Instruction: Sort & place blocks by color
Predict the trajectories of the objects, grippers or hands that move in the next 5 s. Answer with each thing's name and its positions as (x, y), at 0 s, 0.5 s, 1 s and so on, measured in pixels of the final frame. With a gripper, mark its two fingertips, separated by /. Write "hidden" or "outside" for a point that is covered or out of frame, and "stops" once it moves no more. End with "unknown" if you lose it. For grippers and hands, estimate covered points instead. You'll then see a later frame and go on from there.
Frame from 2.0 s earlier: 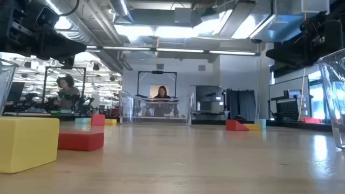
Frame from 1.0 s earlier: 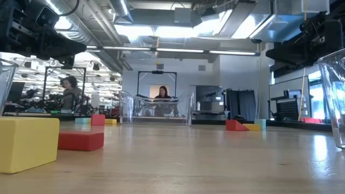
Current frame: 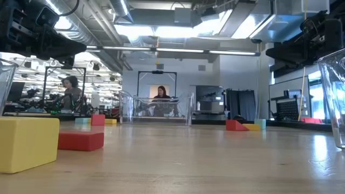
robot's left gripper: (85, 48)/(85, 48) (85, 48)/(85, 48) (85, 48)/(85, 48) (85, 48)/(85, 48) (85, 48)/(85, 48) (85, 47)/(85, 47) (85, 46)/(85, 46) (86, 43)/(86, 43) (95, 24)/(95, 24) (105, 46)/(107, 45) (99, 82)/(105, 81)

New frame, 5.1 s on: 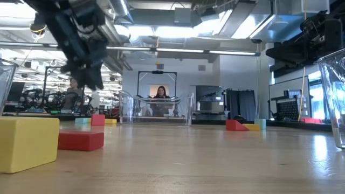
small red block: (98, 120) (98, 120) (98, 120) (98, 120) (99, 118) (109, 89) (114, 48) (113, 18) (113, 18) (114, 18) (123, 19)
robot's left gripper: (96, 90)/(103, 89) (95, 107)/(102, 106) (95, 116)/(102, 116) (94, 120)/(102, 121) (98, 121)/(102, 122) (110, 97)/(113, 97) (130, 28)/(130, 24) (120, 18)/(118, 15) (120, 19)/(118, 15) (120, 19)/(118, 15) (129, 21)/(129, 17)
robot's right gripper: (267, 52)/(266, 53) (267, 52)/(266, 53) (267, 53)/(266, 53) (267, 53)/(266, 53) (267, 53)/(266, 53) (267, 53)/(266, 53) (267, 53)/(266, 53) (267, 53)/(266, 53) (267, 53)/(266, 53) (275, 16)/(273, 18) (250, 19)/(250, 21)

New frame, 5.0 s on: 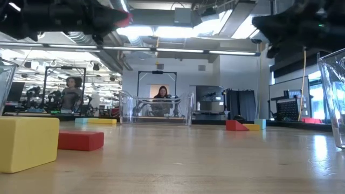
small red block: (123, 19) (133, 29) (138, 41) (143, 65) (146, 94) (137, 119) stops
robot's left gripper: (129, 21)/(129, 17) (139, 31)/(139, 28) (139, 41)/(139, 38) (144, 75)/(147, 75) (145, 95)/(149, 96) (146, 87)/(153, 87) (154, 51)/(157, 44) (143, 40)/(145, 32) stops
robot's right gripper: (250, 19)/(250, 21) (208, 26)/(207, 29) (207, 31)/(207, 34) (208, 29)/(207, 32) (208, 29)/(207, 32) (208, 29)/(207, 32) (208, 29)/(207, 32) (195, 36)/(196, 41) (239, 97)/(228, 96) (243, 125)/(227, 119) (238, 128)/(224, 123)

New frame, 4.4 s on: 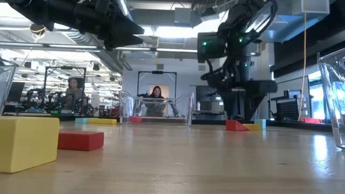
red wedge block: (236, 126) (236, 126) (236, 126) (234, 121) (228, 111) (218, 95) (201, 69) (184, 48) (176, 63) (174, 95) (165, 120)
robot's left gripper: (143, 40)/(145, 32) (142, 41)/(144, 34) (142, 41)/(144, 34) (142, 41)/(145, 34) (142, 43)/(144, 36) (142, 43)/(144, 38) (144, 36)/(145, 30) (144, 35)/(145, 28) (143, 26)/(142, 17) (143, 29)/(142, 20) (143, 30)/(142, 21)
robot's right gripper: (245, 122)/(229, 116) (239, 128)/(224, 123) (243, 132)/(231, 128) (240, 132)/(230, 128) (243, 122)/(238, 120) (193, 65)/(194, 67) (182, 45)/(184, 48) (182, 45)/(184, 48) (165, 66)/(170, 66) (168, 91)/(174, 90) (166, 90)/(177, 88)

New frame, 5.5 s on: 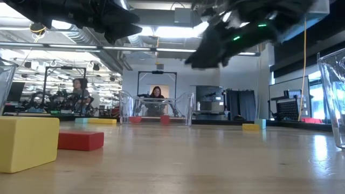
long flat red block: (74, 140) (74, 140) (74, 140) (74, 140) (74, 140) (74, 140) (74, 140) (84, 136) (119, 82) (151, 27) (148, 21)
robot's left gripper: (142, 29)/(140, 20) (142, 27)/(140, 18) (141, 26)/(138, 14) (123, 44)/(107, 29) (95, 86)/(64, 80) (81, 117)/(46, 116) (73, 139)/(36, 145) (76, 138)/(56, 144) (125, 71)/(123, 73) (150, 34)/(150, 31) (147, 29)/(147, 26)
robot's right gripper: (184, 60)/(192, 65) outside/(204, 11) outside/(204, 11) outside/(204, 11) outside/(204, 11) outside/(204, 11) outside/(204, 11) outside/(204, 11) outside/(203, 12) outside/(203, 14) (205, 3)/(203, 17)

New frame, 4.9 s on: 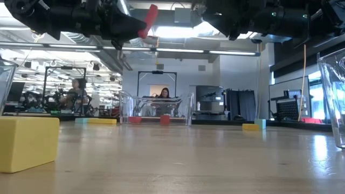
long flat red block: (148, 22) (148, 19) (159, 59) (155, 98) (154, 116) (155, 121) stops
robot's left gripper: (147, 30)/(147, 27) (147, 29)/(147, 25) (156, 62)/(158, 61) (148, 103)/(151, 103) (147, 106)/(151, 107) (151, 71)/(156, 68) (134, 25)/(130, 16) (125, 18)/(119, 8) stops
robot's right gripper: (205, 3)/(203, 17) (205, 4)/(203, 18) (205, 4)/(203, 17) (205, 4)/(203, 17) (205, 4)/(203, 17) (205, 4)/(203, 17) (205, 5)/(203, 17) (205, 5)/(203, 18) (207, 74)/(221, 78) (236, 118)/(254, 115) (237, 130)/(255, 126)

